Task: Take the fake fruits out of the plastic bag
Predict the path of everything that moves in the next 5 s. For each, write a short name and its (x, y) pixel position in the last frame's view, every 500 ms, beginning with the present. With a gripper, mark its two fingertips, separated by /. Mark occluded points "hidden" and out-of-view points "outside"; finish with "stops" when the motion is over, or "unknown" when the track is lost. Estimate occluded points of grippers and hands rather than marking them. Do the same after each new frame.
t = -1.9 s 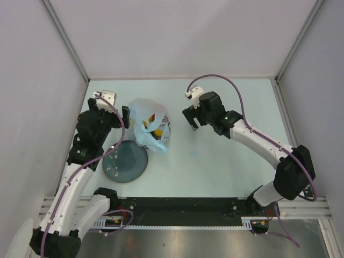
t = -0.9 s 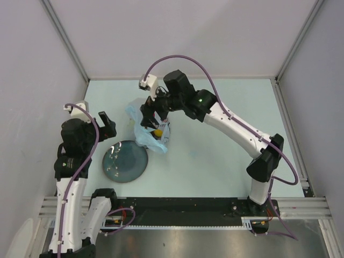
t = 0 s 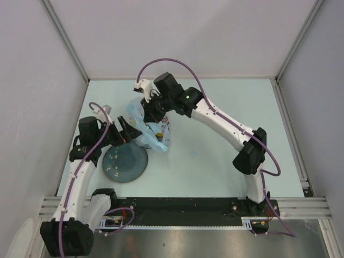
light blue plastic bag: (149, 124) (150, 124) (158, 101) (172, 83) (180, 102) (180, 105) (180, 105) (180, 105) (181, 105) stops
dark blue round plate: (125, 161) (125, 161) (125, 161) (125, 161) (125, 161) (125, 161) (129, 162) (141, 165) (161, 163) (183, 166) (183, 166)
round yellow fruit: (158, 132) (159, 133) hidden hidden (177, 109) stops
red apple: hidden hidden hidden (184, 90) (189, 102) (190, 104) stops
orange persimmon with green leaves: hidden (148, 116) (157, 103) (178, 85) (182, 89) (182, 90) (182, 91) stops
robot's left gripper: (129, 137)/(141, 132) (142, 131)/(150, 129) (145, 89)/(145, 89) (151, 62)/(151, 62) (138, 98)/(150, 103) (94, 143)/(109, 142) (100, 161)/(110, 160) (117, 157)/(117, 157) (146, 158)/(146, 158) (167, 155)/(167, 155) (160, 154)/(166, 154)
robot's right gripper: (145, 121)/(145, 121) (149, 114)/(149, 114) (182, 77)/(182, 77) (213, 59)/(213, 59) (223, 85)/(223, 85) (219, 87)/(219, 87) (212, 91)/(212, 91) (213, 92)/(213, 92) (218, 91)/(218, 91) (219, 91)/(219, 91) (215, 94)/(215, 94)

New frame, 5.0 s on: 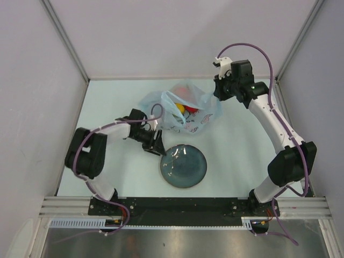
light blue plastic bag: (183, 107) (183, 108) (183, 108) (184, 105) (185, 110) (184, 114) (183, 114) (185, 114) stops
robot's left gripper: (160, 154)/(166, 154) (160, 131)/(168, 143) (165, 129)/(176, 136) (161, 126)/(161, 126) (160, 134)/(160, 134) (158, 139)/(165, 148) (168, 147)/(176, 155) (172, 138)/(179, 140) (182, 135)/(188, 138) (184, 138)/(193, 143) (187, 139)/(187, 139)
robot's right gripper: (215, 94)/(215, 94) (214, 93)/(214, 93) (213, 92)/(213, 92) (219, 94)/(219, 94) (194, 92)/(206, 82) (192, 127)/(197, 120) (183, 132)/(187, 129) (179, 129)/(183, 127) (181, 127)/(184, 126) (181, 126)/(184, 126) (184, 121)/(186, 122)

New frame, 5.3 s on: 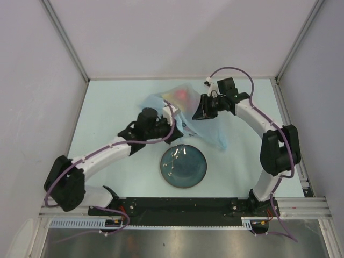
light blue plastic bag: (187, 114) (184, 110) (180, 108) (179, 107) (178, 106) (177, 106) (177, 108) (179, 106) stops
round yellow fruit: hidden (177, 110) (177, 110) (177, 110) (176, 110) (174, 110) hidden (188, 153) (184, 152) (180, 153) (180, 154)
orange persimmon with green leaves: (182, 94) (180, 97) (179, 100) (175, 102) hidden hidden hidden (169, 115) (167, 118) stops
robot's left gripper: (183, 134)/(183, 134) (175, 129)/(175, 129) (168, 122)/(168, 122) (163, 122)/(163, 122) (163, 121)/(163, 121) (163, 122)/(163, 122) (161, 125)/(161, 125) (162, 125)/(162, 125) (161, 127)/(161, 127) stops
robot's right gripper: (193, 118)/(195, 119) (179, 123)/(180, 122) (181, 99)/(183, 99) (175, 110)/(183, 105) (171, 117)/(183, 110) (174, 113)/(181, 108) (176, 107)/(184, 101) (190, 143)/(193, 134) (188, 155)/(189, 146) (184, 159)/(185, 146) (184, 159)/(186, 145)

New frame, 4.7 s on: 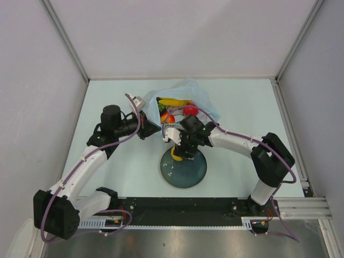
red apple: (190, 111) (190, 111) (190, 111) hidden (190, 111) hidden (192, 111) (195, 138) (197, 159) stops
robot's left gripper: (161, 128)/(161, 128) (160, 128)/(160, 128) (160, 128)/(160, 128) (160, 129)/(160, 129) (159, 129)/(159, 129) (158, 128)/(158, 128) (158, 128)/(158, 128) (159, 126)/(159, 126) (156, 123)/(156, 123) (157, 122)/(157, 122) (158, 120)/(158, 120)
robot's right gripper: (184, 159)/(185, 145) (186, 159)/(187, 145) (194, 148)/(194, 132) (179, 119)/(182, 113) (181, 115)/(192, 103) (188, 112)/(195, 103) (187, 113)/(196, 102) (193, 148)/(199, 135) (194, 166)/(198, 152) (191, 164)/(198, 151) (191, 164)/(200, 153)

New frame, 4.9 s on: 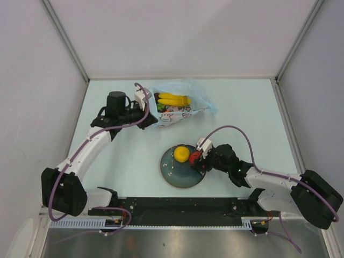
light blue plastic bag: (181, 102) (181, 102) (181, 102) (181, 102) (180, 103) (177, 104) (174, 107) (171, 112) (168, 113) stops
red apple: (197, 159) (195, 161) (189, 167) (181, 171) stops
robot's left gripper: (157, 120)/(157, 120) (158, 120)/(158, 120) (158, 119)/(158, 119) (159, 118)/(159, 118) (156, 117)/(156, 117) (151, 120)/(151, 120) (144, 127)/(144, 127) (133, 132)/(133, 132) (130, 138)/(130, 138) (132, 136)/(132, 136) (134, 133)/(134, 133)
robot's right gripper: (191, 164)/(200, 153) (190, 170)/(200, 156) (189, 168)/(197, 153) (184, 158)/(193, 145) (180, 160)/(178, 143) (173, 156)/(172, 141) (164, 114)/(168, 110) (153, 124)/(158, 118) (155, 111)/(165, 103) (157, 116)/(167, 109) (158, 117)/(162, 113)

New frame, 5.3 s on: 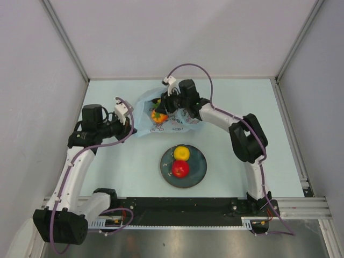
orange persimmon with green leaves: (159, 115) (177, 126) (202, 152) (199, 161) (192, 163) stops
dark mangosteen with green top: (158, 109) hidden (158, 109) (158, 109) (158, 109) (158, 109) (158, 109) (158, 109) (159, 109) (161, 113) (163, 118)
robot's left gripper: (136, 130)/(136, 130) (140, 125)/(140, 125) (141, 122)/(141, 122) (140, 122)/(140, 122) (140, 123)/(140, 123) (141, 123)/(141, 123) (143, 125)/(143, 125) (143, 112)/(143, 112) (145, 119)/(145, 119) stops
robot's right gripper: (156, 110)/(159, 107) (177, 120)/(180, 116) (197, 149)/(198, 146) (194, 157)/(194, 154) (185, 159)/(185, 156) (184, 156)/(186, 149) (175, 115)/(179, 105) (156, 110)/(165, 103) (181, 91)/(195, 86) (178, 102)/(189, 96) (187, 101)/(188, 100)

